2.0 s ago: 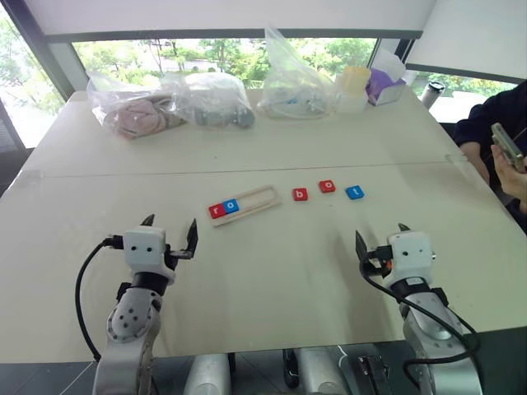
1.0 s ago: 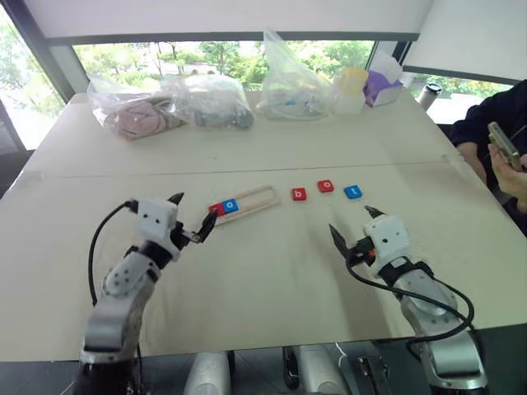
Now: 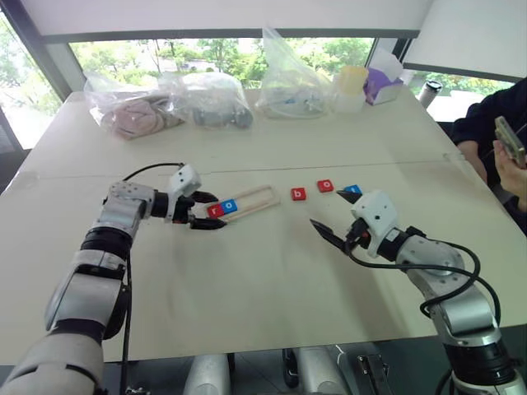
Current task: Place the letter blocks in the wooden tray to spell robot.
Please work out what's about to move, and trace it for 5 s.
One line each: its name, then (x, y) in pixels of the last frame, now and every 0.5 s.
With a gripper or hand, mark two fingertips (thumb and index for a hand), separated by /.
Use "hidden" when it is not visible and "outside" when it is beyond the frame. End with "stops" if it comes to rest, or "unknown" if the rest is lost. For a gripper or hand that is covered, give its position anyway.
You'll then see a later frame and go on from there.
wooden tray: (244, 206) (244, 206) (241, 207) (243, 210) (265, 248) (271, 256) stops
red letter r block: (217, 211) (217, 211) (215, 211) (217, 214) (235, 247) (240, 255) stops
blue letter o block: (231, 206) (231, 206) (229, 207) (236, 208) (257, 245) (263, 253) stops
left gripper: (219, 200)/(227, 223) (221, 199)/(230, 225) (217, 200)/(227, 225) (218, 204)/(227, 228) (239, 234)/(242, 265) (245, 242)/(247, 273) (238, 242)/(242, 273) (221, 240)/(226, 273) (203, 239)/(209, 273) (206, 219)/(218, 253) (213, 211)/(228, 244)
right gripper: (310, 219)/(336, 192) (308, 215)/(336, 188) (306, 218)/(333, 191) (306, 220)/(333, 192) (306, 218)/(333, 191) (305, 220)/(332, 192) (300, 218)/(326, 191) (292, 210)/(319, 186) (284, 202)/(311, 182) (284, 199)/(304, 183) (291, 199)/(300, 185)

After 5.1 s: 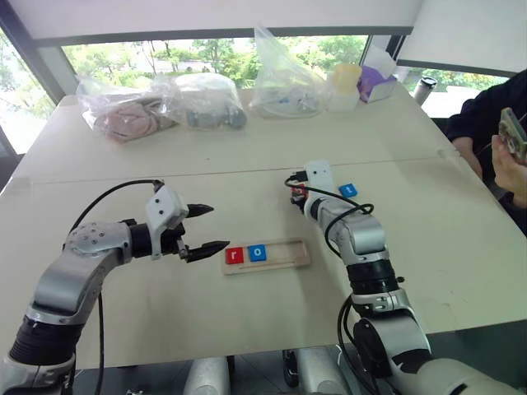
red letter b block: (299, 191) (326, 214) (353, 238) (354, 239) (353, 239) (342, 239) (302, 243) (282, 248) (278, 248) stops
left gripper: (214, 209)/(230, 242) (230, 212)/(243, 246) (244, 214)/(255, 250) (241, 216)/(253, 251) (237, 218)/(249, 254) (229, 219)/(240, 257) stops
right gripper: (292, 199)/(300, 185) (319, 221)/(327, 207) (348, 240)/(361, 224) (354, 243)/(370, 214) (349, 253)/(354, 225) (339, 248)/(341, 230) (300, 252)/(299, 234) (280, 257)/(279, 239) (277, 261)/(275, 235) (280, 244)/(283, 210) (282, 218)/(293, 187)

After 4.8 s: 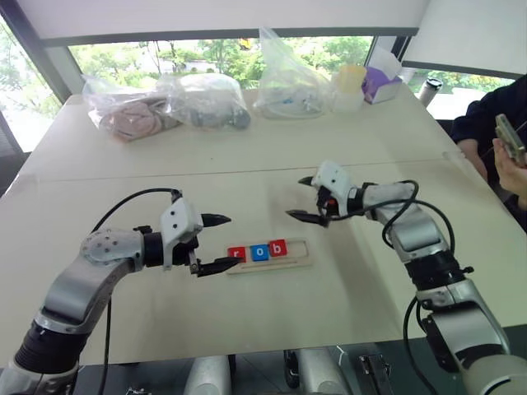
red letter o block: hidden (324, 186) (324, 186) hidden (324, 186) (324, 186) (330, 192) (346, 231) (352, 240) (352, 240) (345, 238)
left gripper: (231, 220)/(243, 259) (232, 218)/(243, 257) (232, 217)/(244, 257) (233, 217)/(245, 256) (234, 217)/(246, 257) (235, 219)/(248, 258) (239, 223)/(251, 262) (244, 222)/(254, 263) (244, 224)/(253, 264) (241, 223)/(251, 264) (238, 222)/(249, 263)
right gripper: (285, 211)/(297, 182) (277, 227)/(287, 194) (277, 224)/(287, 191) (280, 209)/(293, 177) (297, 183)/(316, 161) (309, 188)/(322, 172) (323, 197)/(332, 184) (334, 232)/(349, 219) (359, 262)/(370, 234) (356, 261)/(357, 227) (344, 250)/(345, 229)

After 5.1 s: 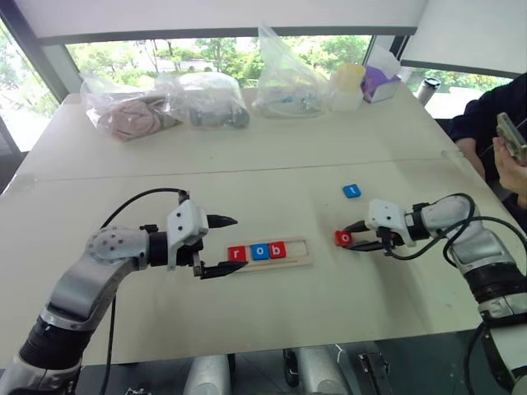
red letter o block: (343, 238) (302, 246) (297, 251) stops
right gripper: (342, 248)/(343, 230) (302, 256)/(301, 238) (297, 260)/(297, 241) (296, 258)/(296, 239) (295, 256)/(296, 238) (295, 256)/(296, 238) (296, 260)/(295, 238) (305, 249)/(301, 214) (304, 259)/(303, 224) (297, 256)/(297, 221) (306, 252)/(303, 216)

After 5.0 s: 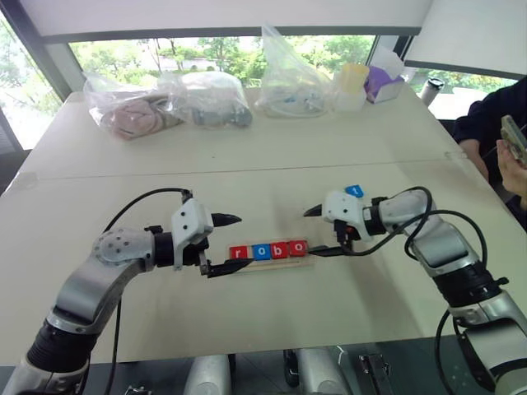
red letter b block: (278, 250) (274, 250) (269, 251) stops
red letter o block: (298, 248) (292, 248) (286, 249) stops
blue letter t block: (352, 192) (352, 192) (352, 192) (353, 191) (354, 191) (354, 194) (347, 219) (353, 238) (355, 242) (355, 242) (347, 237)
smartphone: (516, 142) (516, 142) (516, 142) (514, 141) (508, 140) (500, 141) (503, 141) (515, 134) (520, 131) (520, 123) (513, 120)
right gripper: (306, 252)/(303, 216) (300, 252)/(299, 216) (295, 253)/(294, 217) (303, 240)/(306, 209) (329, 210)/(339, 192) (344, 197)/(358, 186) (336, 221)/(350, 212) (341, 240)/(354, 228) (338, 253)/(348, 218) (353, 257)/(355, 224) (348, 246)/(351, 229)
human hand on the left: outside outside outside outside outside outside outside outside (523, 109)/(508, 129) (523, 100)/(509, 112) (519, 95)/(500, 119)

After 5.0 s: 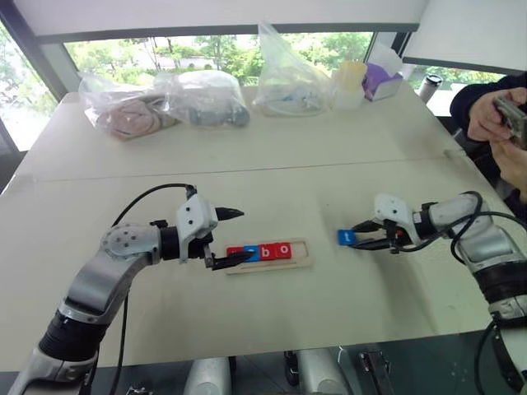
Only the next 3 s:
blue letter t block: (347, 237) (310, 244) (302, 249) stops
smartphone: (513, 120) (514, 123) (512, 127) (502, 123) stops
right gripper: (348, 246)/(351, 229) (314, 253)/(315, 235) (306, 258)/(307, 239) (303, 258)/(304, 239) (304, 257)/(305, 239) (304, 260)/(304, 236) (305, 267)/(304, 232)
human hand on the right: (524, 143)/(500, 136) (525, 145)/(500, 137) (525, 148)/(494, 133) stops
human hand on the left: (519, 95)/(500, 119) (520, 104)/(503, 127) (520, 114)/(492, 146) (520, 111)/(490, 130) (518, 108)/(491, 128) (517, 112)/(491, 132) (517, 111)/(492, 133)

